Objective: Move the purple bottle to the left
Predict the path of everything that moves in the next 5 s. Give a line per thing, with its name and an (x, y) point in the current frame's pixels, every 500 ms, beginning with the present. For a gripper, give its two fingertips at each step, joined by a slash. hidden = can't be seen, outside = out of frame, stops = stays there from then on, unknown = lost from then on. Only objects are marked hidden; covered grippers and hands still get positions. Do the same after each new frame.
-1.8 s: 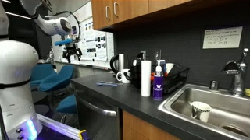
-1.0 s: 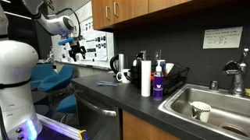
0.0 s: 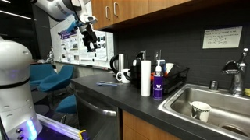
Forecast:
gripper: (97, 50)/(91, 52) (104, 40)/(99, 43) (113, 32)/(109, 36) (115, 31)/(111, 35) (115, 32)/(111, 36) (126, 31)/(122, 35) (148, 28)/(143, 34) (158, 32)/(152, 37) (166, 37)/(157, 39) (166, 46)/(158, 47) (162, 56)/(154, 55)

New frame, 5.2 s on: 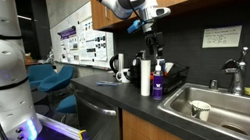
purple pump bottle: (158, 84) (158, 84) (158, 84) (158, 84) (158, 84) (158, 83) (157, 78) (153, 67) (137, 65) (121, 65) (105, 67)
gripper: (160, 56)/(152, 55) (162, 56)/(154, 55) (164, 58)/(156, 57) (163, 64)/(157, 62) (164, 66)/(159, 65) (164, 66)/(163, 66) (163, 60)/(162, 61) (161, 43)/(160, 43) (147, 43)/(146, 44) (126, 47)/(126, 48) (109, 51)/(109, 51)

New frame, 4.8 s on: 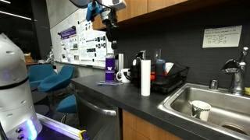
purple pump bottle: (110, 66) (98, 68) (91, 68) (85, 69) (79, 69) (82, 68) (86, 67) (89, 66) (95, 66) (99, 67) (102, 68)
gripper: (115, 50)/(115, 50) (102, 53)/(101, 53) (93, 55)/(92, 55) (85, 58)/(84, 58) (81, 59)/(81, 59) (83, 58)/(82, 58) (87, 58)/(86, 58) (91, 58)/(90, 58) (97, 58)/(96, 58) (101, 58)/(100, 58) (104, 59)/(103, 59)

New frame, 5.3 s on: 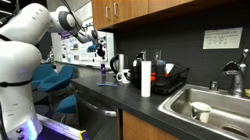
gripper: (104, 59)/(103, 59) (105, 59)/(102, 59) (105, 57)/(101, 57) (102, 55)/(98, 56) (98, 62)/(94, 62) (93, 67)/(92, 67) (91, 69)/(91, 69) (92, 70)/(92, 70) (95, 69)/(95, 69) (102, 69)/(102, 69) (102, 69)/(101, 69)

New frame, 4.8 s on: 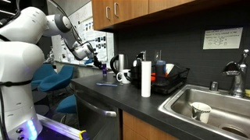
gripper: (102, 69)/(101, 69) (102, 69)/(101, 69) (102, 69)/(101, 69) (102, 69)/(101, 69) (102, 70)/(102, 70) (104, 73)/(104, 73) (106, 72)/(106, 72) (106, 72)/(106, 72) (102, 72)/(102, 72) (97, 70)/(97, 70) (88, 70)/(88, 70)

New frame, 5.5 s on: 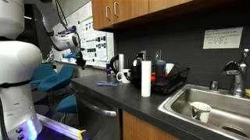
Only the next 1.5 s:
gripper: (84, 70)/(84, 70) (85, 70)/(83, 70) (84, 69)/(79, 69) (85, 68)/(78, 68)

